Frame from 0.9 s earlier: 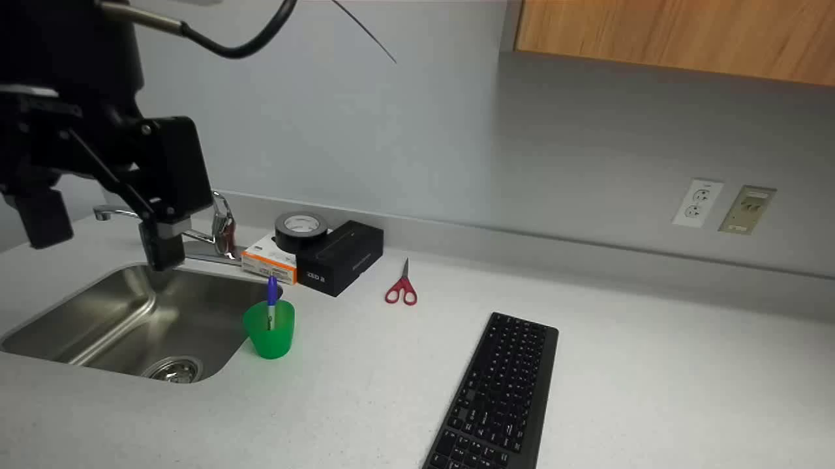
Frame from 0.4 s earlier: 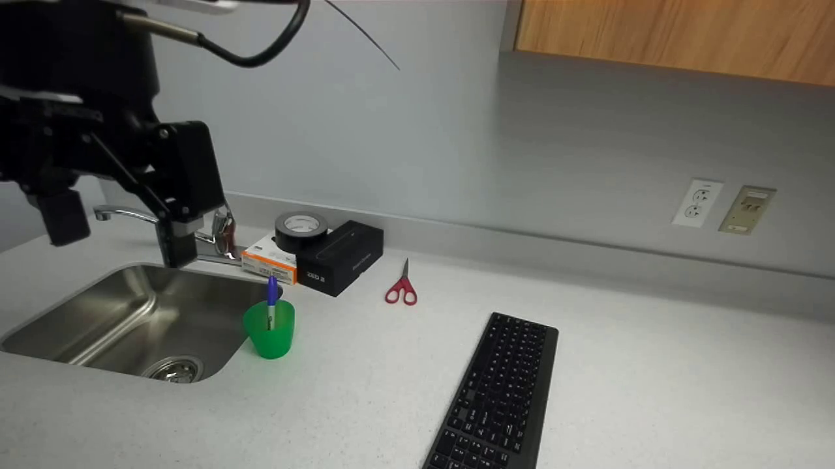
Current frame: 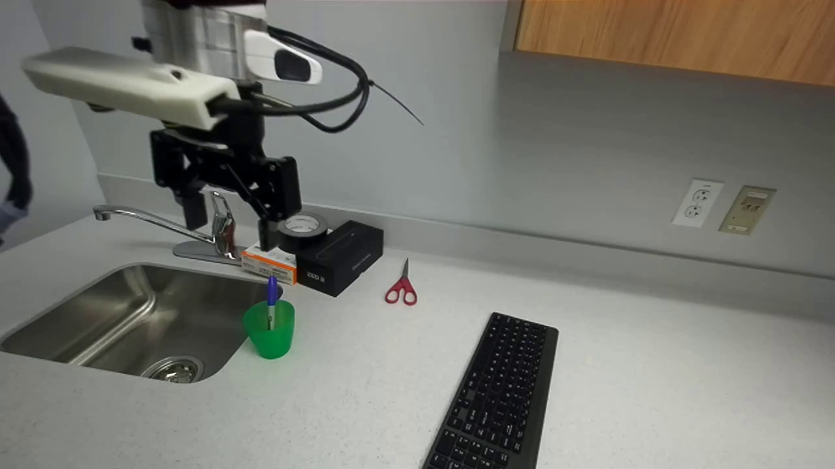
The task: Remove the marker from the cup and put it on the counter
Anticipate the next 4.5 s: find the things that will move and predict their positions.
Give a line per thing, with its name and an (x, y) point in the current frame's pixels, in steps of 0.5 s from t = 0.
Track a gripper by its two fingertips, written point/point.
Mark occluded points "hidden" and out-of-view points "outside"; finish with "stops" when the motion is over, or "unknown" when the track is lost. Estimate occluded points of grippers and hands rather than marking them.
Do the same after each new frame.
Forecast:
marker with blue cap: (271, 310) (271, 310) (271, 310) (271, 310) (271, 310) (271, 311) (274, 304) (286, 301) (305, 327) (321, 348)
black robot gripper: (197, 228)/(269, 249) (235, 241)/(294, 262) (236, 241)/(294, 262) (242, 258)/(290, 275) (248, 275)/(287, 288) (259, 285)/(279, 291) (269, 277)/(278, 279) (282, 267)/(291, 270) (311, 295)/(319, 297) (334, 318)/(342, 319)

